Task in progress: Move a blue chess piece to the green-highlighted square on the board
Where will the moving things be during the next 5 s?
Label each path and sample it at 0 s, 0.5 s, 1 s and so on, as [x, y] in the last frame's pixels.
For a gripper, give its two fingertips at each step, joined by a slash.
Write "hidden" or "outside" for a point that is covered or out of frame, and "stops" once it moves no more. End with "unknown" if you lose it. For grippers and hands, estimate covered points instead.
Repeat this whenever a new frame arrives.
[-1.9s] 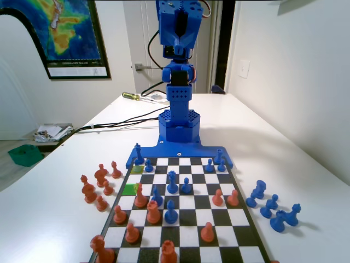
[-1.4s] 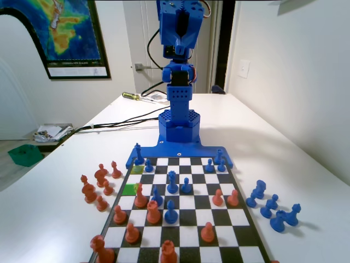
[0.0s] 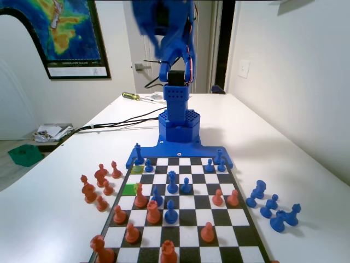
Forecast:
gripper: [155, 80]/[155, 80] [133, 114]/[133, 114] [117, 149]/[117, 149] [118, 166]/[123, 166] [121, 170]/[127, 169] [126, 173]/[132, 172] [132, 172]/[138, 171] [131, 173]/[138, 172] [131, 177]/[137, 176] [134, 179]/[141, 177] [136, 177]/[143, 176]

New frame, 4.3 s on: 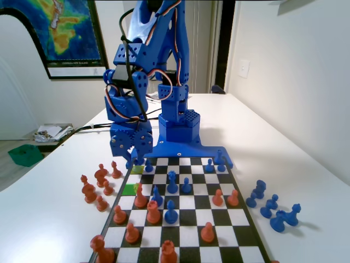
blue pawn: [137, 167] [137, 167] [137, 167] [136, 165] [135, 163] [133, 164] [131, 177] [128, 185] stops
gripper: [132, 178]/[138, 177] [137, 178]/[143, 176] [135, 177]/[142, 175] [135, 177]/[141, 176] [135, 176]/[136, 176] [133, 174]/[134, 174] [129, 188]/[130, 188] [127, 195]/[129, 195] [126, 200]/[133, 199] [131, 193]/[142, 190] [125, 168]/[132, 167]

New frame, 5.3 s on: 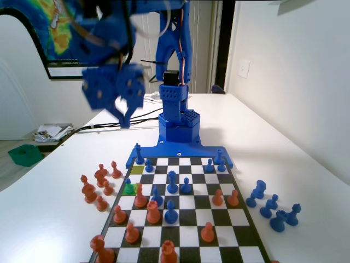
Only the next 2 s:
gripper: [125, 143]/[125, 143] [159, 76]/[159, 76] [177, 80]/[177, 80] [178, 71]/[178, 71] [177, 71]/[177, 71]

